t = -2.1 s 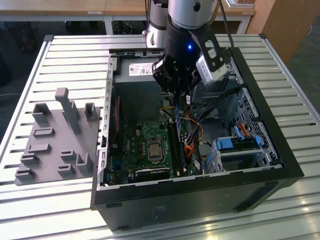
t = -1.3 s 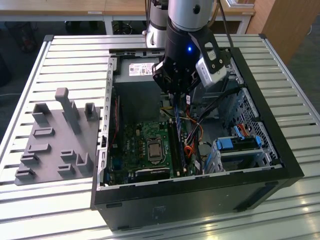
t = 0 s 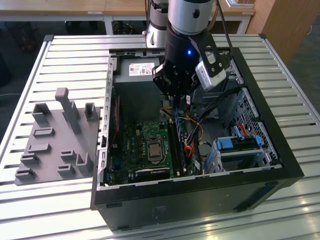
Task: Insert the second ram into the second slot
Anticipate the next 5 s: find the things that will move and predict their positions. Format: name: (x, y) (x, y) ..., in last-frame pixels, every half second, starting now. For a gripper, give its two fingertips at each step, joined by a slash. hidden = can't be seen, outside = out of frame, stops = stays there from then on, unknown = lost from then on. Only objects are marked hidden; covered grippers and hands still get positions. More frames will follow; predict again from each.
blue RAM stick: (178, 121) (178, 122) (178, 123) (178, 124) (178, 124) (178, 125) (178, 126) (178, 126) (177, 127) (177, 129) (177, 131)
black robot gripper: (175, 118)/(178, 118) (175, 118)/(178, 118) (175, 119)/(178, 119) (175, 120)/(178, 120) (175, 121)/(178, 121) (175, 122)/(178, 122) (175, 122)/(178, 122) (175, 123)/(178, 123) (175, 124)/(178, 124) (174, 125)/(178, 125) (174, 127)/(178, 127)

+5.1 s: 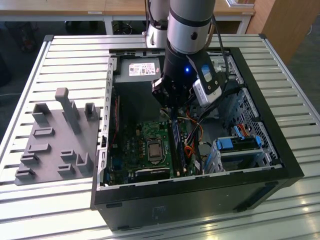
blue RAM stick: (177, 131) (177, 132) (177, 134) (177, 136) (177, 139) (177, 140) (177, 142) (177, 143) (177, 145) (178, 146) (178, 147)
black robot gripper: (174, 127)/(178, 127) (174, 128)/(178, 128) (175, 130)/(178, 130) (175, 133)/(178, 133) (175, 135)/(178, 135) (175, 137)/(178, 137) (175, 138)/(178, 138) (175, 140)/(179, 140) (175, 141)/(179, 141) (175, 142)/(179, 142) (176, 144)/(179, 144)

